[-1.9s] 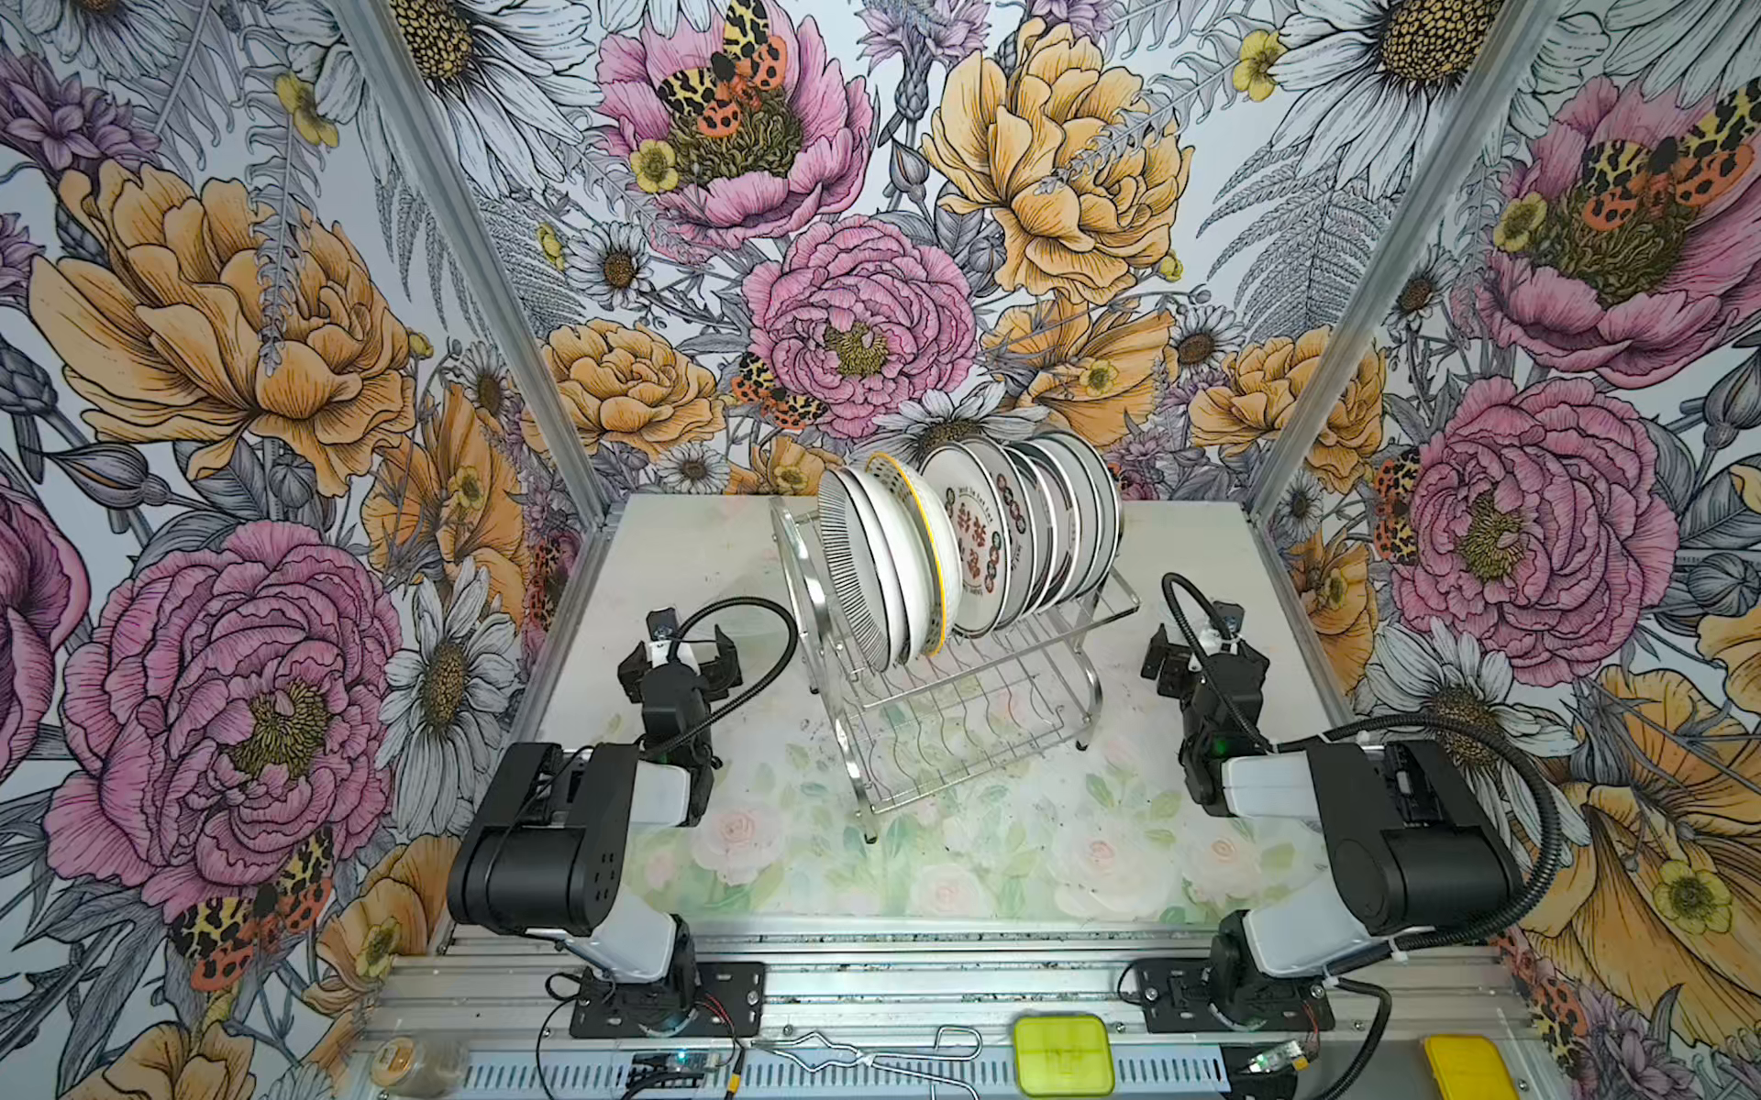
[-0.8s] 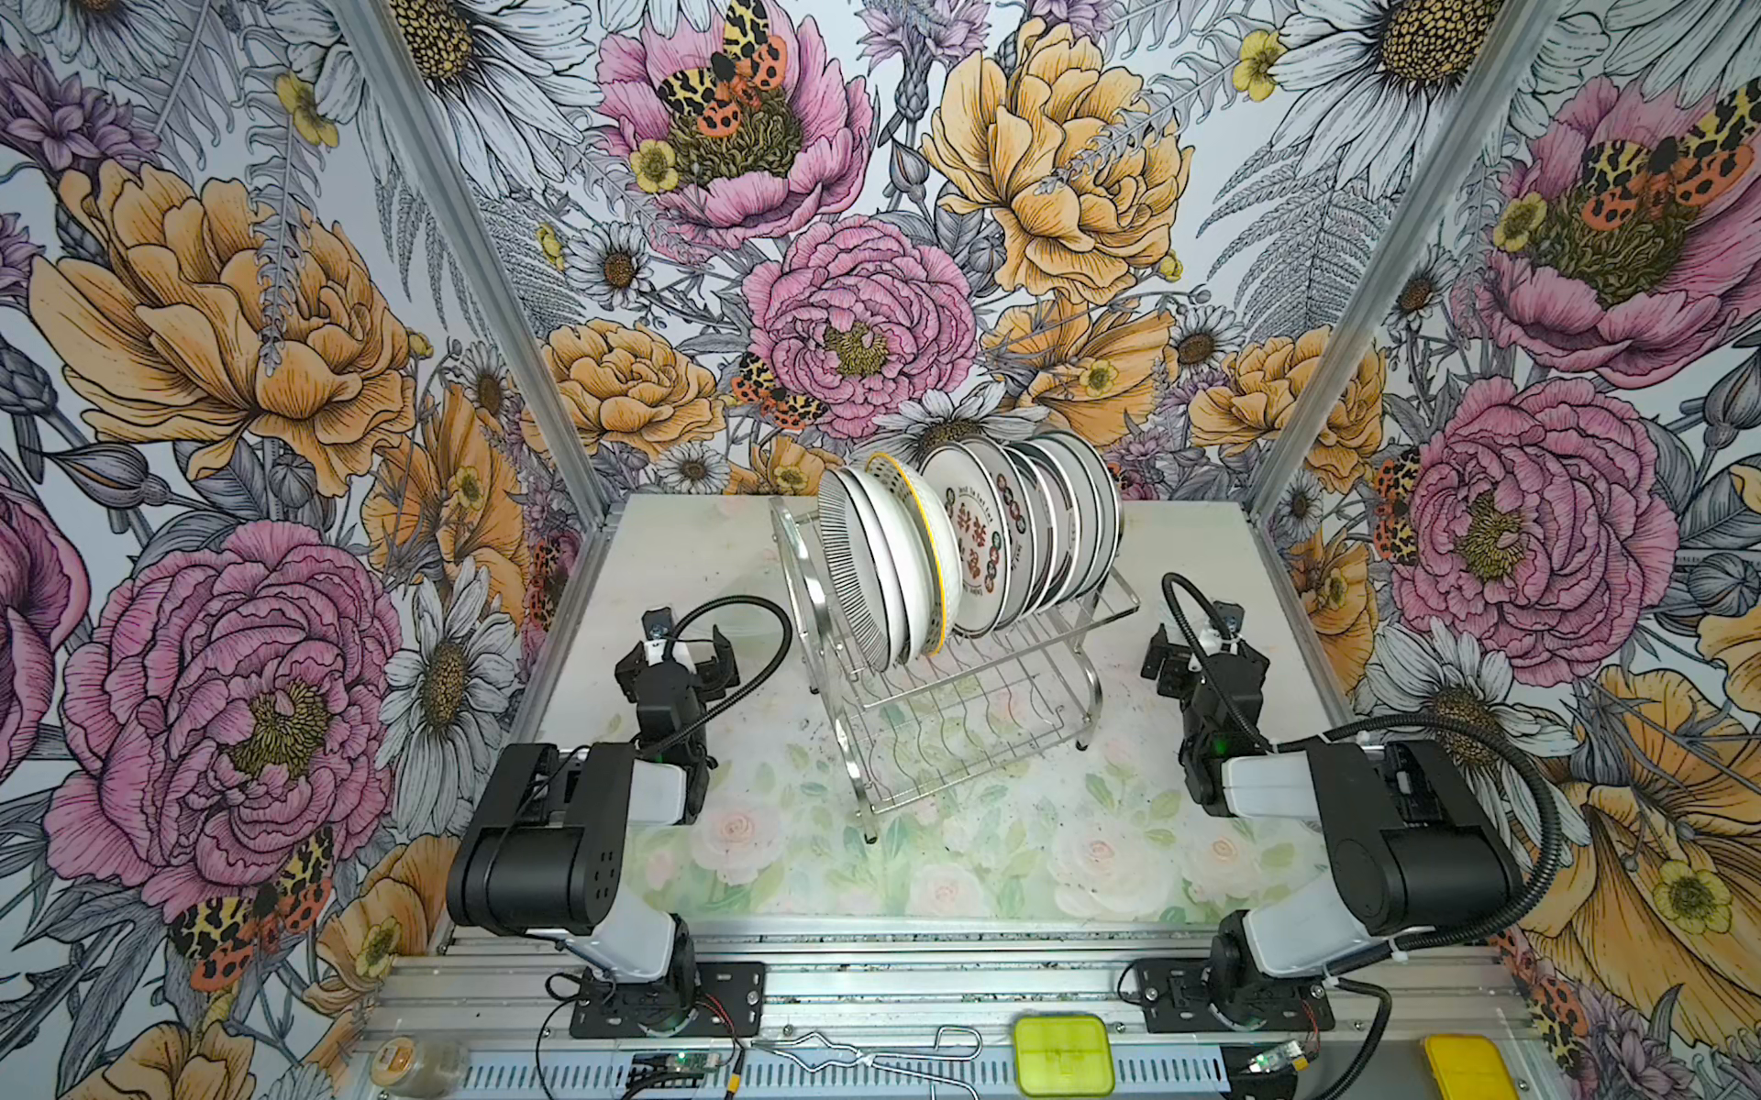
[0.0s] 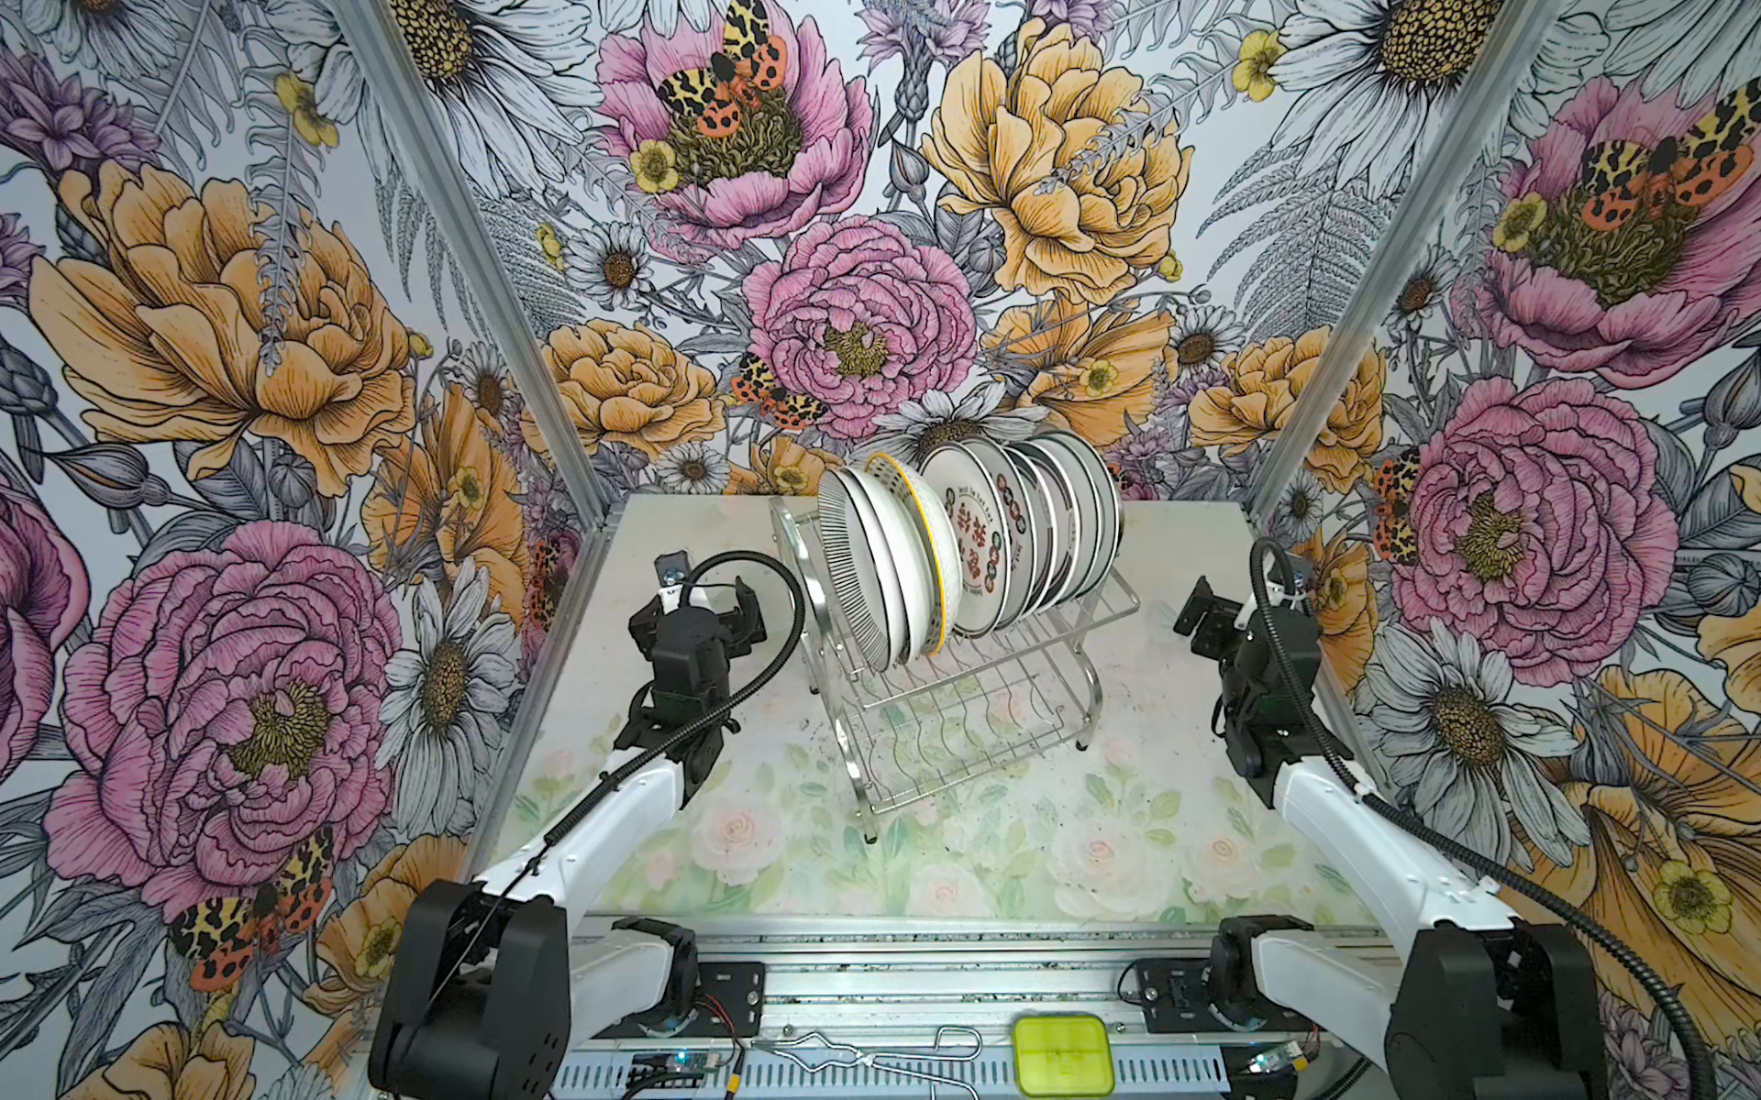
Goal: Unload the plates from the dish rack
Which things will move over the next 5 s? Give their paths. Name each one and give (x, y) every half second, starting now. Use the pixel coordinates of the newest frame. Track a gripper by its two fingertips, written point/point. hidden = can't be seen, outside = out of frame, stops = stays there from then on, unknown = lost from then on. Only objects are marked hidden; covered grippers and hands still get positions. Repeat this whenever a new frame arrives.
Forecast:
metal wire dish rack: (949, 649) (949, 649) (949, 649) (949, 649) (949, 649) (949, 649) (949, 649) (949, 649) (954, 646) (946, 633) (916, 604)
white plate with striped rim: (856, 569) (856, 569) (856, 569) (856, 569) (856, 569) (856, 569) (856, 569) (856, 569) (861, 564) (852, 550) (824, 518)
robot's left gripper: (662, 599)/(738, 583) (702, 658)/(774, 636) (727, 704)/(798, 680) (721, 760)/(790, 731) (759, 787)/(824, 767) (799, 807)/(867, 805) (804, 790)/(866, 784) (808, 767)/(859, 754) (823, 756)/(867, 744) (818, 744)/(855, 731) (795, 716)/(829, 701)
robot's right gripper: (1201, 583)/(1279, 608) (1146, 619)/(1204, 654) (1118, 633)/(1167, 671) (1101, 658)/(1146, 690) (1080, 683)/(1122, 706) (1080, 694)/(1123, 712) (1072, 684)/(1110, 698) (1066, 679)/(1097, 688) (1066, 680)/(1088, 685) (1060, 677)/(1080, 680) (1029, 648)/(1045, 648)

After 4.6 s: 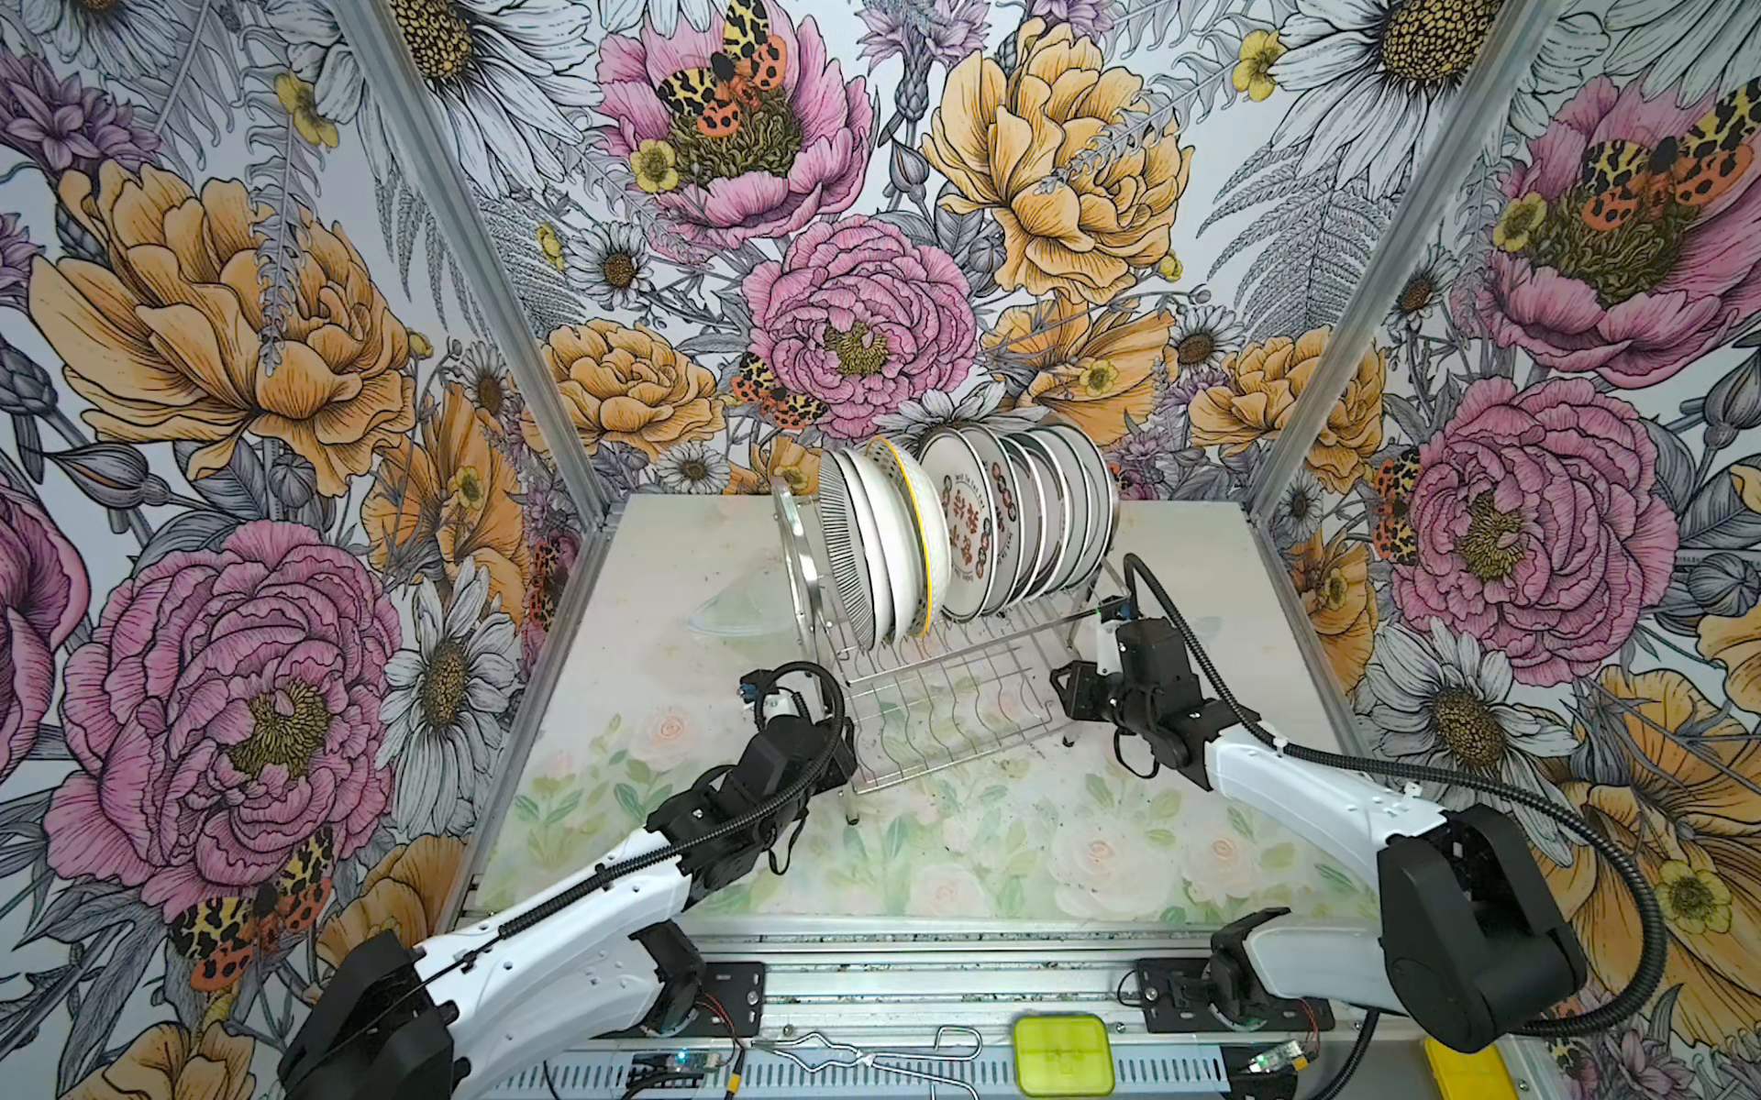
metal wire dish rack: (944, 630) (909, 598) (875, 566) (850, 540) (838, 532) (830, 527) stops
white plate with striped rim: (850, 547) (817, 511) (784, 474) (757, 443) (745, 433) (740, 429) stops
robot's left gripper: (813, 739)/(849, 725) (791, 708)/(825, 693) (768, 676)/(801, 659) (753, 668)/(784, 651) (745, 661)/(774, 643) (735, 659)/(764, 641) (727, 662)/(756, 643) (722, 668)/(760, 644) (716, 673)/(762, 644) (702, 678)/(759, 645) (684, 689)/(744, 656)
robot's right gripper: (1055, 675)/(1074, 677) (1022, 639)/(1038, 639) (982, 598)/(996, 598) (953, 572)/(966, 572) (941, 561)/(953, 561) (932, 555)/(942, 556) (927, 546)/(936, 547) (928, 545)/(937, 546) (927, 555)/(944, 559) (930, 576)/(959, 584) (942, 582)/(987, 595)

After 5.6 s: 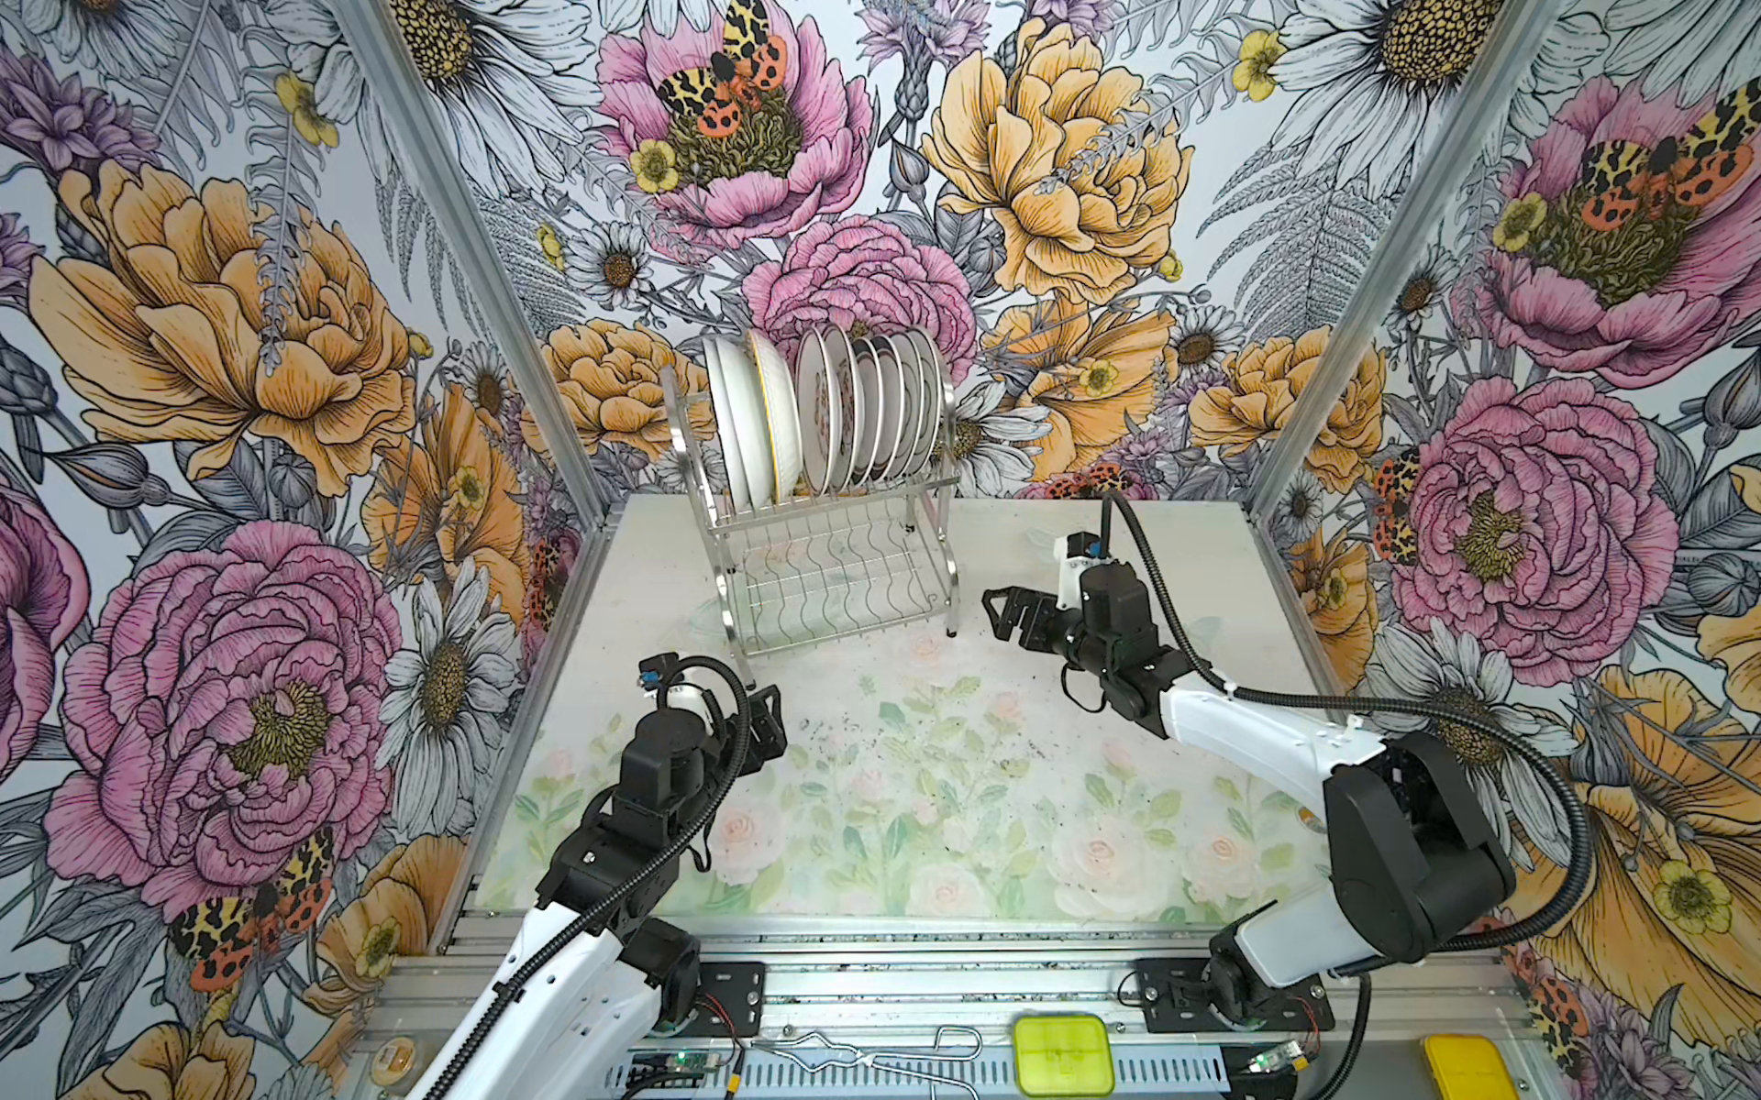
robot's left gripper: (707, 713)/(776, 692) (709, 643)/(790, 627) (676, 564)/(756, 548) (697, 548)/(773, 543) (670, 540)/(746, 533) (681, 524)/(752, 521) (687, 512)/(750, 511) (682, 508)/(744, 511) (683, 495)/(743, 502) stops
robot's right gripper: (986, 596)/(1040, 607) (1024, 635)/(1085, 641) (1053, 628)/(1116, 637) (1056, 609)/(1118, 619) (1049, 602)/(1109, 610) stops

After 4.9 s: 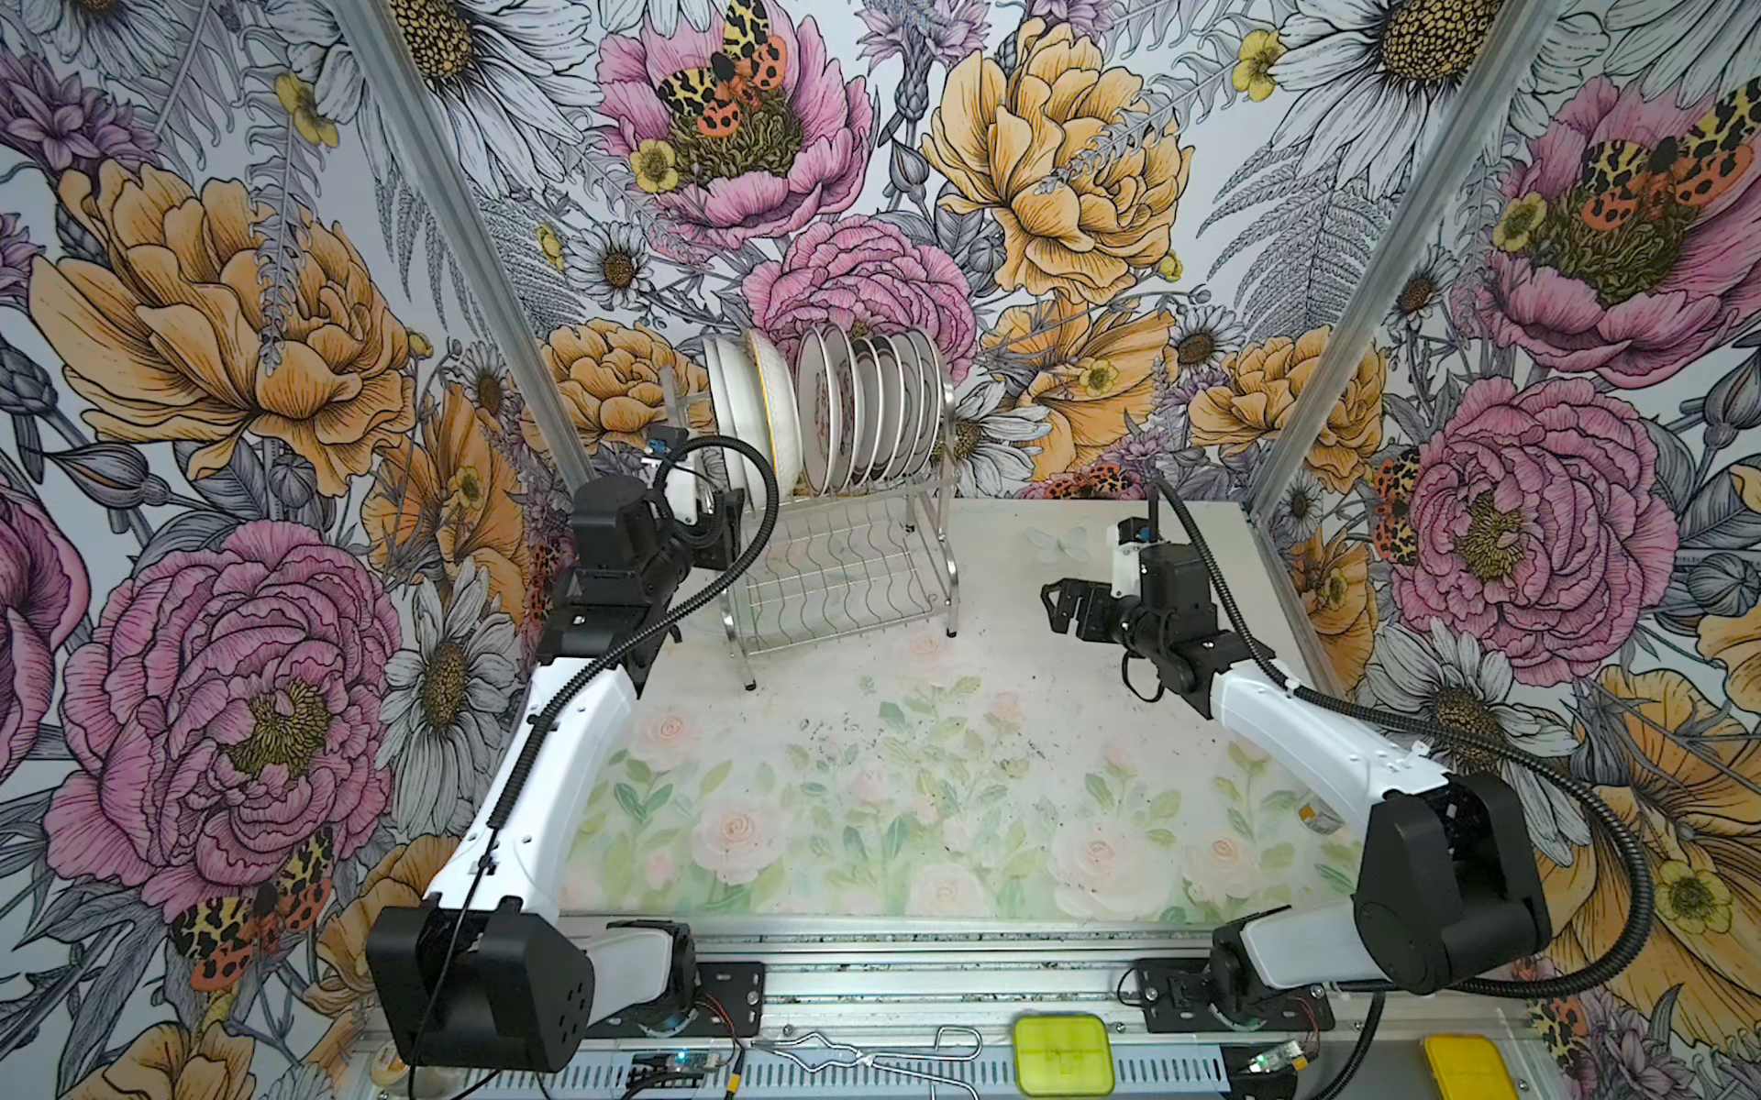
white plate with striped rim: (732, 423) (732, 423) (732, 423) (732, 423) (727, 423) (718, 423) (714, 423) (708, 425) (699, 426) stops
robot's left gripper: (692, 488)/(742, 495) (696, 473)/(741, 483) (701, 466)/(741, 478) (710, 464)/(745, 477) (725, 466)/(749, 478) (737, 472)/(742, 476) (733, 472)/(738, 475) (727, 471)/(731, 473) stops

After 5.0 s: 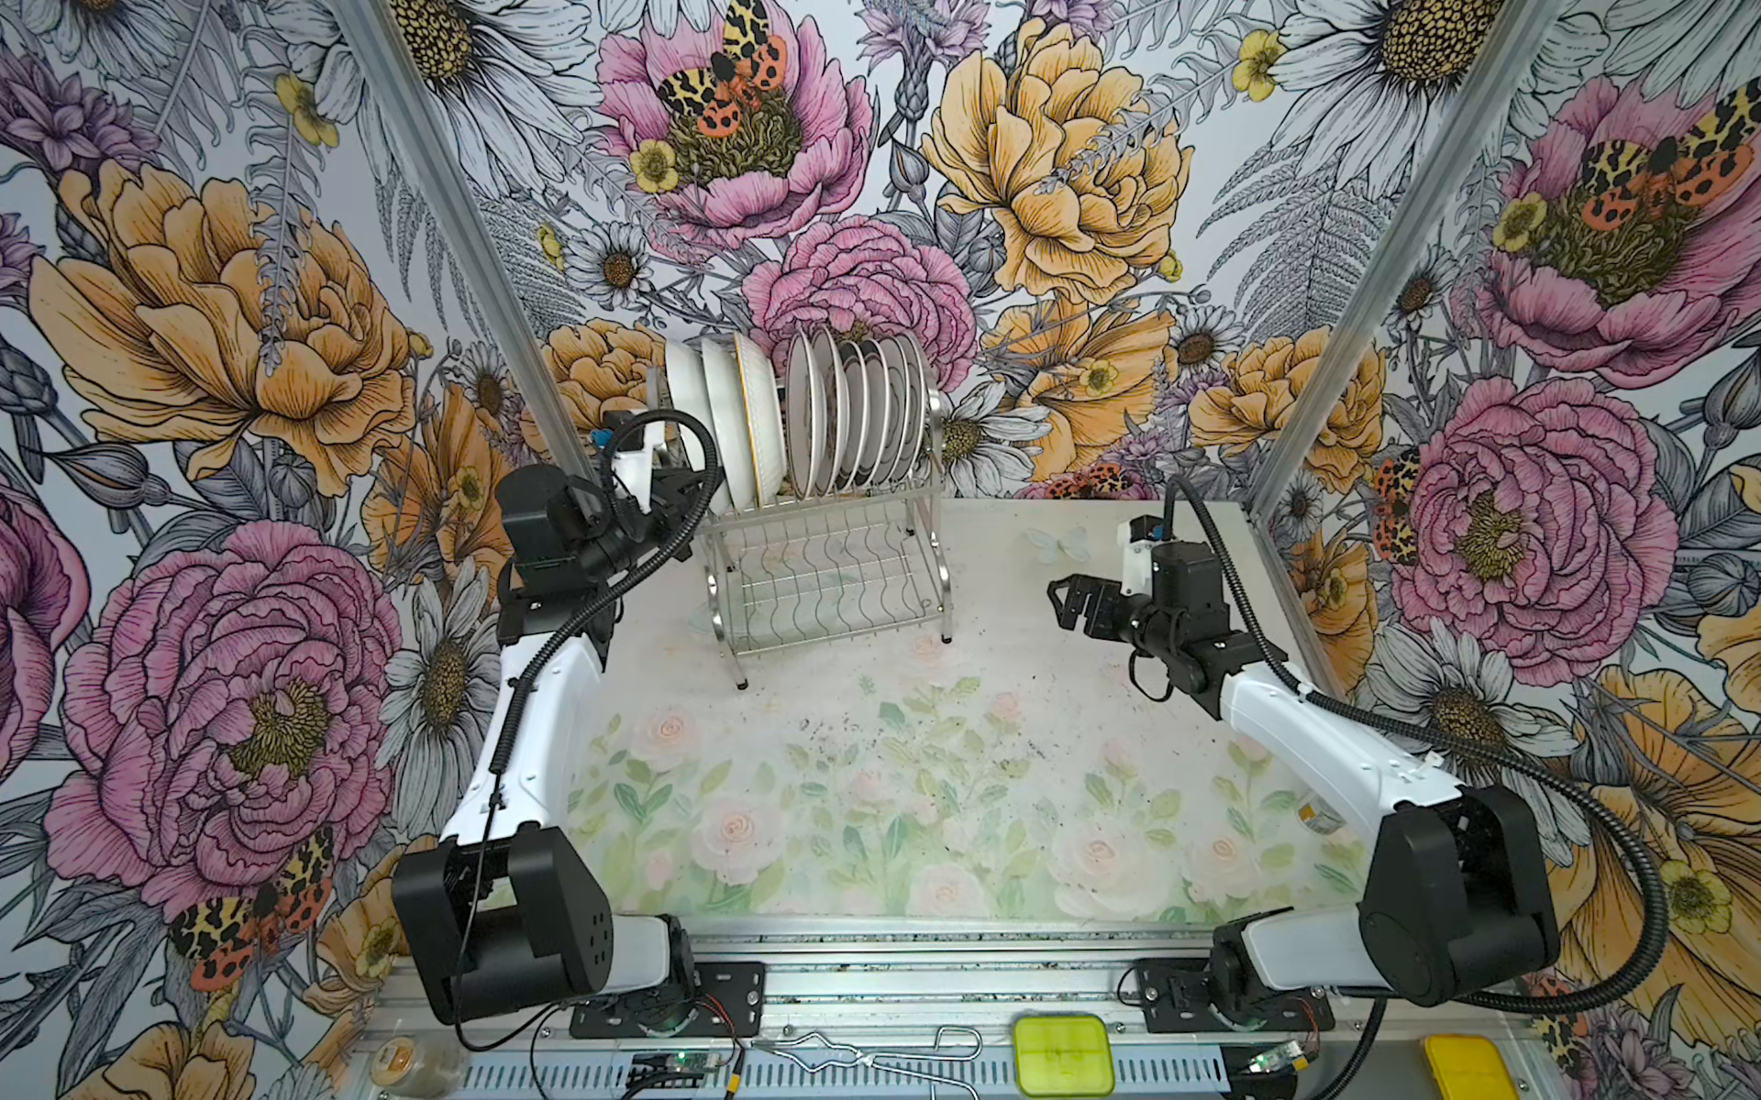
white plate with striped rim: (693, 426) (684, 412) (674, 412) (666, 390) (680, 396) (750, 447) (830, 530) (916, 599) (944, 617) (978, 623) (991, 616)
robot's left gripper: (715, 469)/(719, 471) (705, 460)/(709, 462) (688, 457)/(693, 460) (679, 443)/(684, 446) (691, 452)/(696, 455) (744, 523)/(748, 529) (816, 610)/(819, 616) (928, 670)/(931, 676) (958, 683)/(960, 689) (991, 690)/(992, 696) (1001, 682)/(1002, 688)
robot's right gripper: (1053, 587)/(1112, 598) (1054, 585)/(1113, 596) (1056, 580)/(1115, 591) (1056, 581)/(1114, 591) (1054, 590)/(1113, 600) (1063, 589)/(1121, 600) (1096, 602)/(1158, 625) (1126, 596)/(1198, 622) (1118, 581)/(1176, 615) (1050, 601)/(1098, 628) (1041, 618)/(1073, 634)

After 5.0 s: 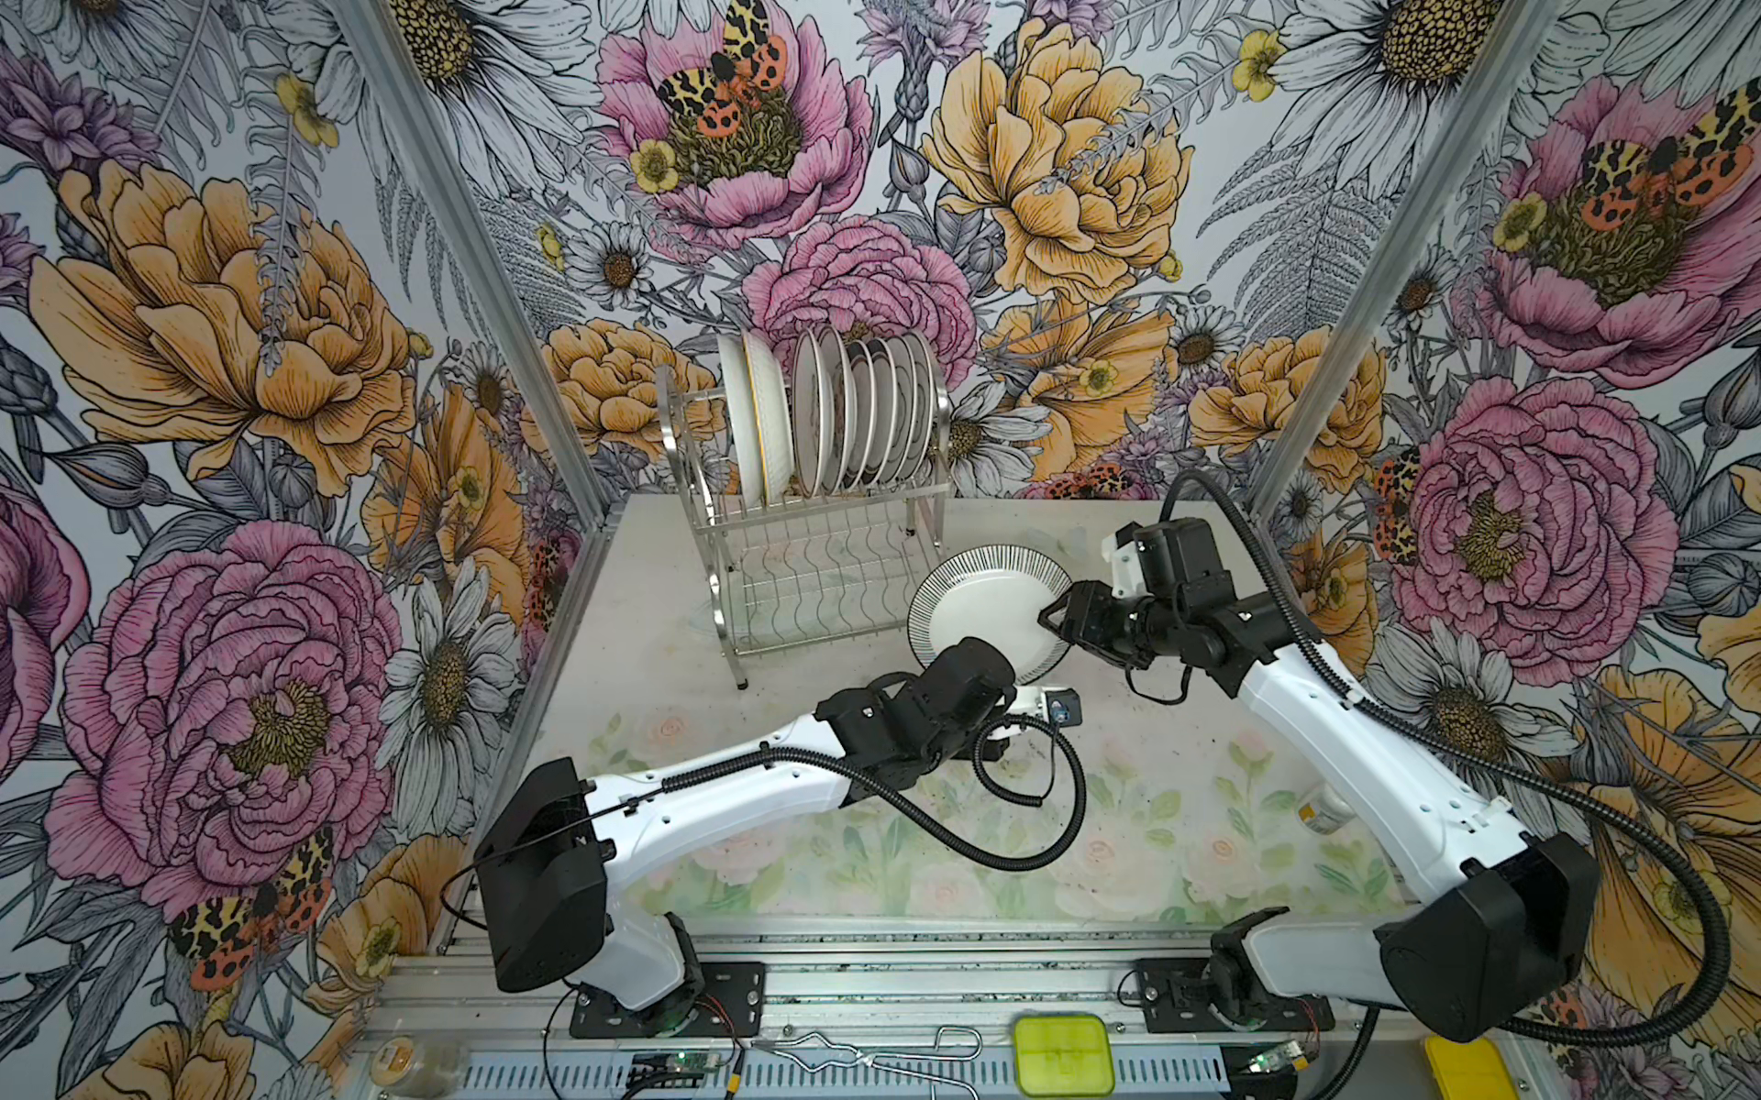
white plate with striped rim: (991, 616) (999, 619) (1001, 632) (1037, 635) (1073, 638) (1128, 572) (1120, 586) (1109, 564) (1095, 572) stops
robot's left gripper: (1001, 682)/(1002, 688) (1009, 683)/(1009, 689) (1020, 665)/(1025, 703) (1041, 637)/(1054, 698) (1014, 570)/(1050, 652) (887, 535)/(954, 593) (847, 569)/(917, 610) (850, 576)/(919, 613) (847, 577)/(916, 610) (826, 577)/(901, 597) (766, 579)/(847, 586)
robot's right gripper: (1041, 618)/(1073, 634) (1046, 638)/(1054, 643) (1050, 644)/(1056, 648) (1079, 640)/(1084, 644) (1126, 651)/(1132, 654) (1174, 594)/(1179, 598) (1157, 611)/(1159, 615) (1143, 590)/(1145, 595) (1127, 599)/(1129, 604) stops

